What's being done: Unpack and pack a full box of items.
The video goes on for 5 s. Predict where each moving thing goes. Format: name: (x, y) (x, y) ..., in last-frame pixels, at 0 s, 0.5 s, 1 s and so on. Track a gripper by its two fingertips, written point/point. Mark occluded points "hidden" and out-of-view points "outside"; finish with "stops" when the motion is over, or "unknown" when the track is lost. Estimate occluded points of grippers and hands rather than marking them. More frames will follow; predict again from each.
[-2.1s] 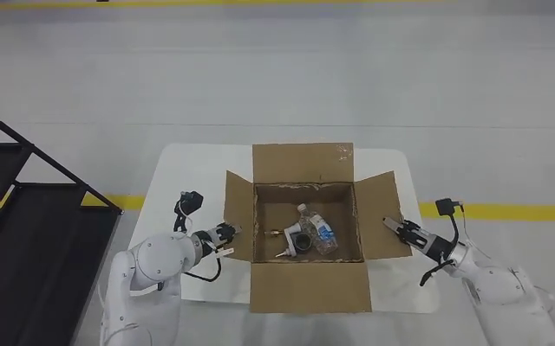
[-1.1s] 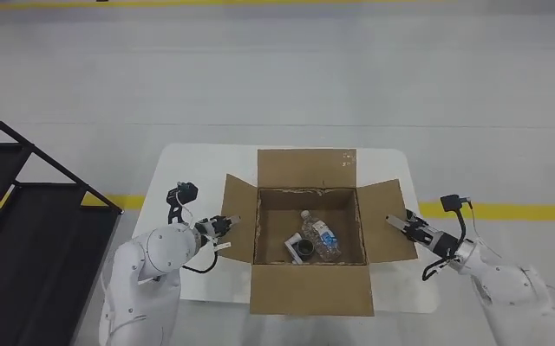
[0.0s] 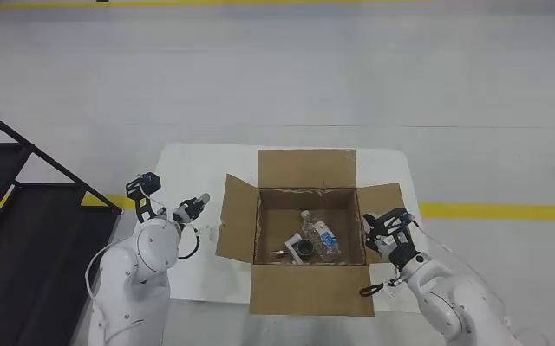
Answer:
right gripper: (363, 235)/(366, 216) (349, 234)/(353, 216) (334, 232)/(339, 217) (321, 238)/(330, 223) (311, 242)/(324, 228) (312, 242)/(327, 229) (313, 242)/(330, 229) (311, 242)/(329, 230) (310, 242)/(326, 232) (309, 237)/(323, 231) (308, 230)/(320, 228)

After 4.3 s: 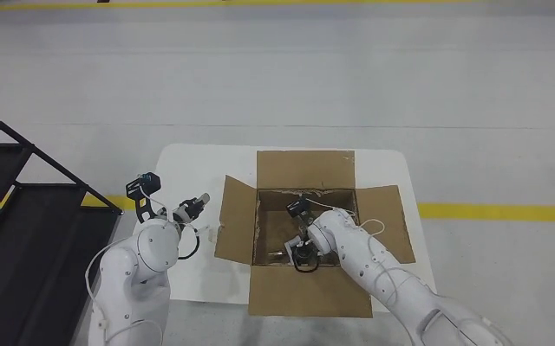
clear plastic water bottle: (318, 238) (317, 234) (315, 230) (316, 227) (325, 226) (323, 225) (346, 202) (368, 213) (389, 225) (411, 237) hidden
right gripper: (310, 240)/(324, 233) (308, 233)/(321, 230) (307, 225)/(318, 227) (309, 218)/(318, 224) (324, 214)/(328, 226) (320, 217)/(324, 226) (343, 195)/(346, 203) (365, 208)/(367, 216) (386, 221)/(387, 229) (408, 234)/(408, 241) (397, 235)/(399, 246)

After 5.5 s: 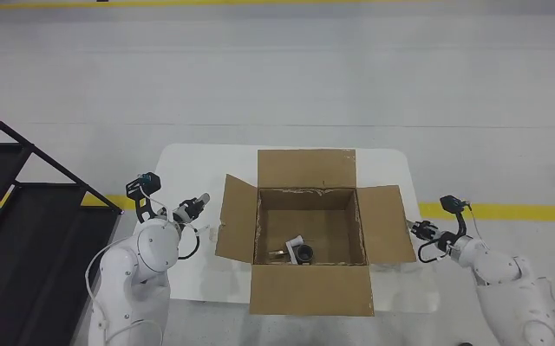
dark cylindrical cup: (304, 253) (304, 253) (304, 253) (304, 253) (304, 253) (304, 253) (304, 253) (304, 253) (305, 249) (329, 225) (387, 206)
right gripper: (404, 221)/(408, 231) (426, 195)/(441, 196) (351, 208)/(356, 202) (333, 215)/(339, 206) (317, 236)/(323, 227) (308, 250)/(317, 241) (303, 252)/(312, 244) (300, 254)/(309, 248) (302, 249)/(307, 244) (331, 226)/(335, 221) (396, 211)/(400, 206)

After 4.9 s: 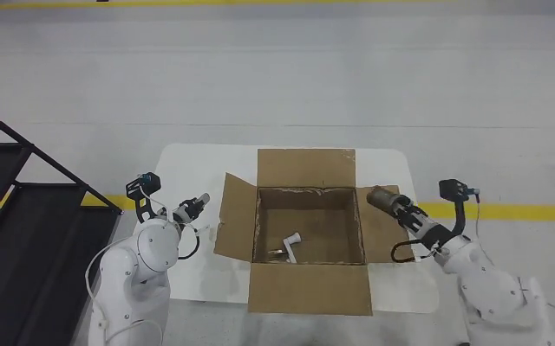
dark cylindrical cup: (382, 199) (407, 234) (432, 268) (419, 272) stops
left gripper: (207, 195)/(203, 202) (207, 195)/(203, 202) (207, 195)/(203, 202) (207, 195)/(203, 202) (207, 195)/(203, 202) (207, 195)/(203, 202) (207, 195)/(203, 202) (207, 195)/(203, 202) (202, 192)/(198, 200) (187, 185)/(185, 194) (179, 182)/(178, 192)
right gripper: (392, 205)/(396, 200) (413, 237)/(416, 232) (434, 269)/(436, 264) (420, 274)/(421, 268) (416, 273)/(418, 267) (422, 257)/(431, 257) (398, 233)/(410, 240) (341, 225)/(350, 223) (312, 232)/(319, 223) (296, 244)/(307, 235) (286, 249)/(299, 242)

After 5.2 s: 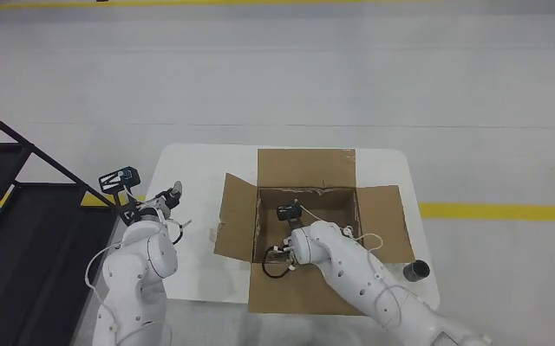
white plastic crank handle: (291, 247) (291, 247) hidden hidden hidden hidden (389, 204) (400, 207) (480, 192) (457, 213) (446, 222)
right gripper: (285, 248)/(299, 243) (285, 248)/(299, 243) (288, 249)/(300, 244) (290, 249)/(298, 245) (313, 238)/(319, 237) (350, 219)/(355, 222) (386, 201)/(391, 207) (396, 203)/(401, 209) (473, 190)/(479, 196) (453, 211)/(459, 211) (442, 221)/(448, 218)

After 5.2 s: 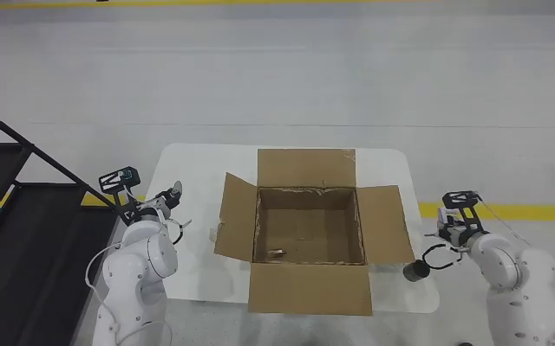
white plastic crank handle: (444, 222) (433, 230) (422, 237) (416, 241) stops
right gripper: (441, 222)/(447, 219) (430, 230)/(437, 226) (419, 237)/(427, 233) (418, 240)/(425, 234) (433, 236)/(438, 228) (432, 238)/(436, 227) (369, 250)/(375, 239) (343, 248)/(349, 237) (320, 251)/(328, 240) (282, 254)/(291, 244) (273, 257)/(283, 247)

